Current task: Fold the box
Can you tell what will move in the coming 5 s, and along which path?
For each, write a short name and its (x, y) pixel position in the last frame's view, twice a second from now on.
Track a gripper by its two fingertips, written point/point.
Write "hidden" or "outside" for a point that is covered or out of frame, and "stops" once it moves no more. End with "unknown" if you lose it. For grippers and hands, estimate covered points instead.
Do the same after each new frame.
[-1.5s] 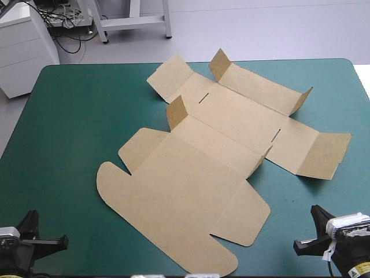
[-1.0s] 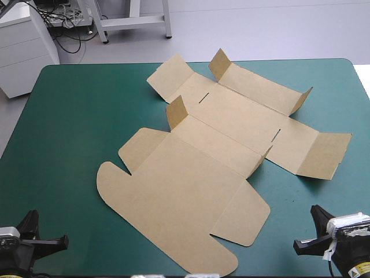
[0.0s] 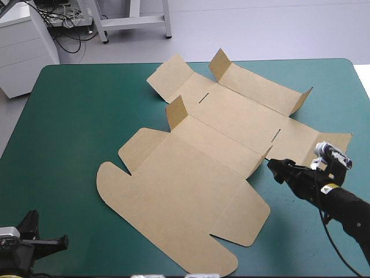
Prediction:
brown cardboard box: (216, 159) (216, 159) (216, 159) (216, 159) (216, 159) (212, 160) (208, 162) (211, 157) (202, 168) (193, 180) (191, 181)
right gripper: (268, 165)/(272, 160) (261, 159)/(274, 166) (253, 153)/(277, 172) (252, 154)/(273, 175) (252, 163)/(261, 170) (253, 152)/(257, 154) (254, 136)/(257, 136) (248, 118)/(250, 116) (223, 120)/(225, 116) (201, 122)/(201, 117) (200, 119)/(202, 109)

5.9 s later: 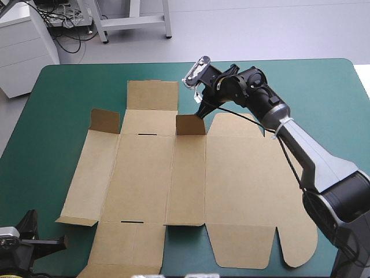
left gripper: (30, 210)/(35, 210) (24, 211)/(40, 209) (14, 212)/(47, 208) (4, 189)/(38, 188) (25, 183)/(46, 195) (43, 171)/(53, 183) (62, 171)/(69, 176) (77, 175)/(87, 176) (92, 175)/(101, 173) (101, 171)/(108, 170) (98, 177)/(104, 177)
right gripper: (199, 114)/(203, 94) (220, 107)/(228, 89) (248, 97)/(263, 93) (289, 111)/(308, 106) (301, 151)/(318, 145) (311, 176)/(326, 168) (314, 183)/(329, 175) stops

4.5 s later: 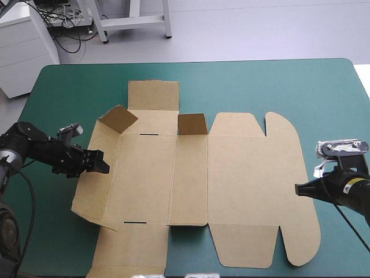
brown cardboard box: (194, 182) (195, 181) (194, 178) (192, 175) (188, 174) (184, 173) (192, 182) (198, 185) (198, 190) stops
left gripper: (102, 171)/(109, 170) (98, 177)/(103, 177) (102, 163)/(106, 165) (117, 135)/(120, 137) (135, 119)/(137, 122) (152, 103)/(154, 107) (166, 112)/(166, 116) (173, 115)/(174, 118) (173, 118)/(173, 122) (176, 119)/(176, 122) (177, 120)/(178, 123)
right gripper: (315, 185)/(330, 177) (315, 185)/(329, 177) (314, 185)/(329, 177) (314, 185)/(329, 177) (314, 187)/(329, 179) (314, 188)/(329, 180) (314, 186)/(328, 178) (313, 184)/(328, 176) (312, 183)/(325, 173) (304, 180)/(308, 163) (291, 142)/(292, 122)

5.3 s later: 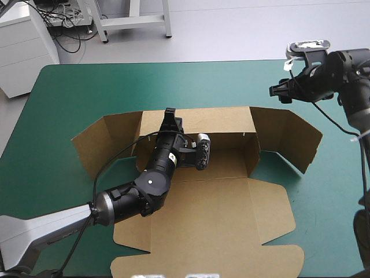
brown cardboard box: (199, 191) (197, 192) (195, 192) (194, 192) (193, 193) (193, 193) (193, 192) (194, 191) (195, 191) (197, 188) (198, 184)
left gripper: (178, 120)/(179, 123) (178, 120)/(179, 123) (178, 120)/(179, 123) (179, 120)/(179, 123) (179, 120)/(179, 123) (179, 120)/(179, 123) (179, 120)/(179, 123) (179, 120)/(179, 123) (178, 120)/(178, 123) (184, 117)/(183, 129) (193, 117)/(191, 140)
right gripper: (282, 101)/(282, 82) (282, 114)/(280, 97) (282, 126)/(278, 111) (280, 141)/(274, 129) (268, 151)/(262, 142) (255, 162)/(251, 155) (245, 165)/(242, 156) (237, 162)/(237, 149) (240, 156)/(245, 143) (240, 149)/(246, 137) (238, 141)/(246, 130)

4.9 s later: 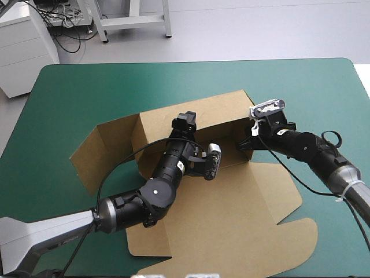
brown cardboard box: (199, 185) (196, 175) (200, 181) (200, 183) (199, 183) (196, 177) (193, 177) (198, 190) (202, 190) (204, 189) (201, 187)
left gripper: (191, 114)/(189, 137) (205, 141)/(202, 167) (187, 138)/(182, 168) (112, 101)/(111, 115) (72, 108)/(71, 116) (67, 121)/(66, 130) stops
right gripper: (239, 142)/(246, 131) (235, 130)/(243, 120) (235, 133)/(242, 123) (234, 135)/(241, 125) (234, 135)/(240, 125) (239, 123)/(245, 118) (248, 119)/(253, 117) (254, 135)/(258, 134) (251, 135)/(255, 134) (247, 132)/(251, 131) (244, 123)/(261, 125)

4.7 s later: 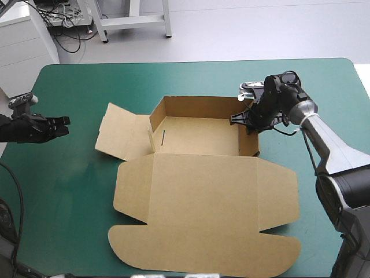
brown cardboard box: (202, 188) (201, 186) (201, 185) (202, 185) (199, 177) (195, 165) (197, 164) (201, 167) (206, 161) (219, 161) (224, 162)
left gripper: (69, 123)/(68, 131) (69, 123)/(69, 131) (69, 122)/(70, 130) (70, 124)/(71, 132) (70, 125)/(71, 133) (70, 125)/(71, 133) (83, 126)/(84, 133) (100, 128)/(101, 134) (124, 126)/(124, 132) (146, 120)/(146, 124) (154, 115)/(154, 119)
right gripper: (247, 133)/(251, 133) (242, 117)/(267, 121) (241, 129)/(270, 133) (251, 139)/(262, 139) (260, 130)/(265, 129) (268, 116)/(273, 114) (270, 113)/(275, 111) (270, 113)/(275, 112) (271, 108)/(276, 106) (271, 105)/(276, 103) (271, 104)/(276, 103)

